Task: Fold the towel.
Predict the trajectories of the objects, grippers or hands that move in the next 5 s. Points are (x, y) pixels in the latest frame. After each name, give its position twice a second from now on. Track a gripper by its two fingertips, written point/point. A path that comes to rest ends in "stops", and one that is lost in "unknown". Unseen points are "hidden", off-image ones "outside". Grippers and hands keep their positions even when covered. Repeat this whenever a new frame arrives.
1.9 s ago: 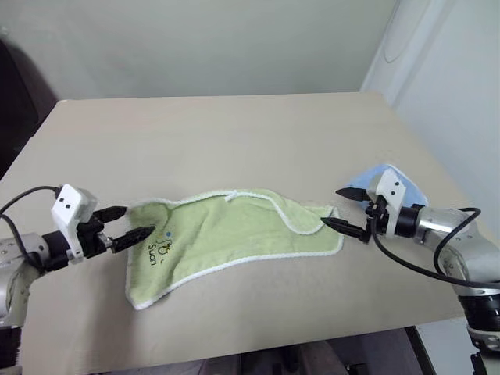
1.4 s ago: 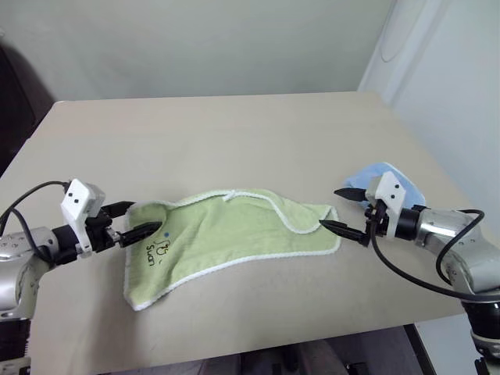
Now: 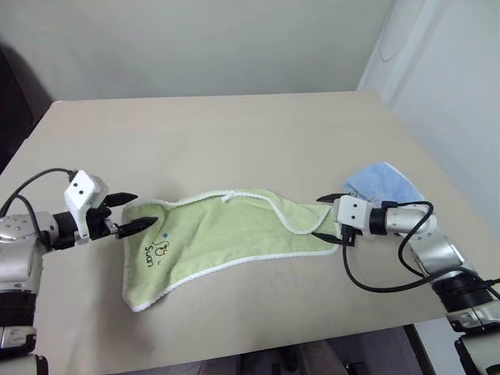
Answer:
green towel with white trim: (220, 233) (220, 233) (220, 232) (220, 232) (220, 232) (223, 225) (242, 145) (244, 144) (239, 195) (236, 212) (235, 218)
left gripper: (138, 196)/(158, 219) (139, 192)/(159, 214) (142, 182)/(158, 206) (159, 191)/(163, 219) (162, 208)/(164, 216) (155, 189)/(156, 192) (154, 109)/(155, 111) (147, 126)/(147, 129) (141, 190)/(141, 193) (142, 210)/(142, 213) (144, 214)/(144, 216)
right gripper: (316, 200)/(311, 233) (308, 214)/(308, 222) (300, 215)/(301, 220) (297, 210)/(298, 215) (297, 209)/(298, 214) (316, 189)/(316, 192) (358, 115)/(358, 118) (363, 132)/(361, 136) (345, 201)/(343, 206) (346, 231)/(343, 236) (357, 242)/(354, 247)

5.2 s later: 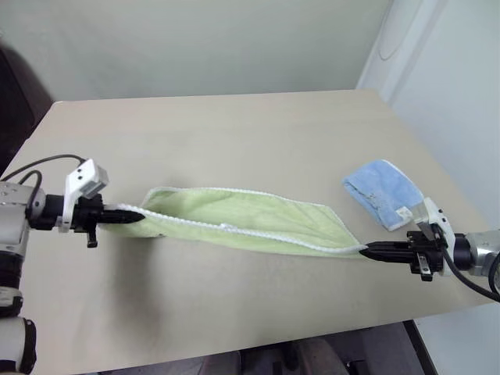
green towel with white trim: (235, 220) (242, 218) (247, 209) (247, 210) (248, 192) (252, 102) (236, 139) (235, 202) (243, 214) stops
left gripper: (145, 216)/(145, 218) (158, 202)/(158, 204) (171, 179)/(172, 181) (173, 183)/(173, 186) (167, 163)/(167, 165) (134, 50)/(134, 53) (128, 106)/(128, 108) (139, 179)/(139, 181) (166, 188)/(166, 190) (158, 200)/(158, 202) (161, 191)/(161, 193)
right gripper: (362, 247)/(359, 252) (357, 225)/(354, 229) (352, 205)/(349, 209) (350, 204)/(348, 207) (353, 184)/(351, 188) (377, 98)/(374, 102) (374, 139)/(371, 143) (365, 195)/(362, 198) (350, 206)/(348, 209) (354, 220)/(351, 224) (348, 212)/(346, 216)

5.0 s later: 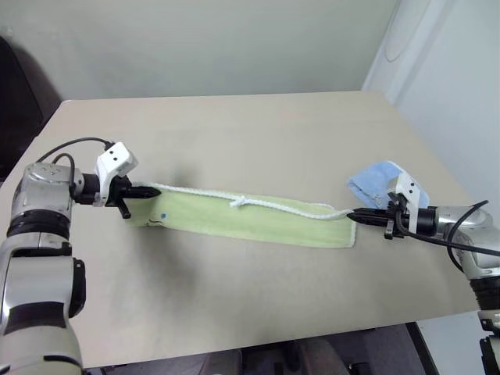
green towel with white trim: (242, 218) (241, 218) (240, 217) (237, 215) (235, 212) (232, 208) (229, 208) (230, 209) (229, 209) (225, 209) (232, 209)
left gripper: (161, 191)/(161, 193) (164, 198)/(165, 200) (158, 191)/(169, 201) (150, 187)/(169, 203) (145, 187)/(166, 202) (139, 187)/(162, 201) (126, 175)/(144, 186) (123, 191)/(137, 204) (131, 202)/(144, 214) (139, 200)/(152, 212) (144, 199)/(157, 211)
right gripper: (348, 212)/(346, 216) (344, 209)/(341, 213) (348, 203)/(340, 215) (351, 200)/(339, 217) (350, 203)/(338, 218) (350, 206)/(337, 219) (346, 209)/(337, 213) (340, 219)/(330, 213) (335, 228)/(323, 216) (332, 232)/(321, 217) (336, 226)/(326, 211)

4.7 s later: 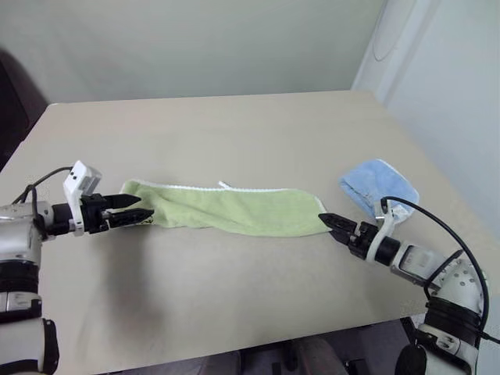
green towel with white trim: (224, 209) (237, 209) (249, 208) (255, 209) (245, 209) (236, 209) stops
left gripper: (141, 199)/(155, 211) (146, 198)/(159, 210) (150, 198)/(162, 210) (155, 197)/(167, 209) (157, 200)/(170, 212) (159, 202)/(173, 214) (149, 196)/(160, 202) (156, 203)/(165, 200) (153, 224)/(161, 210) (155, 228)/(166, 205) (162, 225)/(171, 205)
right gripper: (329, 232)/(318, 215) (340, 221)/(332, 209) (351, 210)/(346, 203) (353, 198)/(351, 195) (307, 205)/(305, 205) (262, 213)/(259, 216) (280, 188)/(268, 199) (289, 179)/(276, 190) stops

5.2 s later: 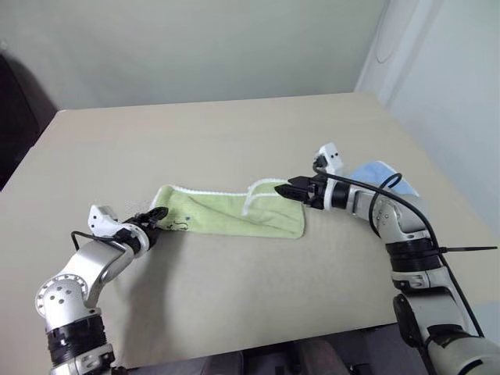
green towel with white trim: (233, 211) (233, 211) (252, 197) (270, 205) (273, 209) (271, 209) (274, 209) stops
left gripper: (161, 225)/(168, 209) (162, 216)/(162, 210) (207, 153)/(209, 149) (291, 184)/(293, 184) (298, 212)/(299, 213) (257, 166)/(272, 174) (259, 195)/(261, 196) (259, 212)/(261, 213) (242, 200)/(250, 204) (225, 188)/(238, 195) (234, 205)/(241, 204)
right gripper: (287, 180)/(274, 187) (290, 177)/(277, 184) (310, 173)/(296, 177) (327, 168)/(313, 170) (331, 172)/(316, 173) (332, 173)/(319, 173) (287, 190)/(284, 190) (283, 216)/(280, 216) (298, 216)/(293, 215) (313, 216)/(306, 214) (321, 211)/(313, 207)

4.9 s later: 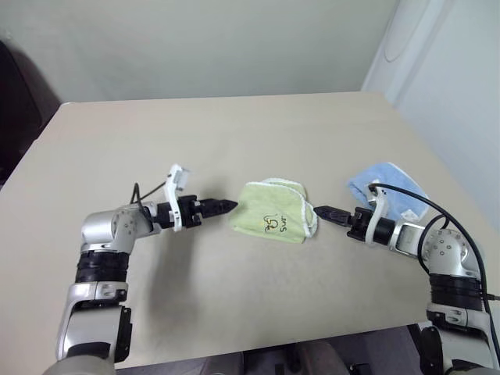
green towel with white trim: (274, 212) (282, 210) (286, 213) (287, 213) (289, 213) (237, 168) (142, 136) (95, 171) (93, 197) (90, 200) (94, 197)
left gripper: (232, 204)/(238, 204) (242, 209)/(250, 205) (251, 210)/(262, 205) (258, 220)/(273, 219) (262, 219)/(269, 217) (220, 170)/(224, 166) (133, 136)/(135, 131) (93, 177)/(92, 172) (99, 211)/(99, 206) (106, 222)/(113, 208) (118, 230)/(126, 221)
right gripper: (321, 213)/(313, 209) (321, 205)/(313, 201) (323, 203)/(316, 199) (321, 202)/(314, 198) (320, 200)/(313, 196) (322, 198)/(314, 194) (319, 200)/(312, 195) (315, 200)/(308, 195) (315, 200)/(308, 195) (314, 199)/(306, 195) (321, 194)/(314, 189)

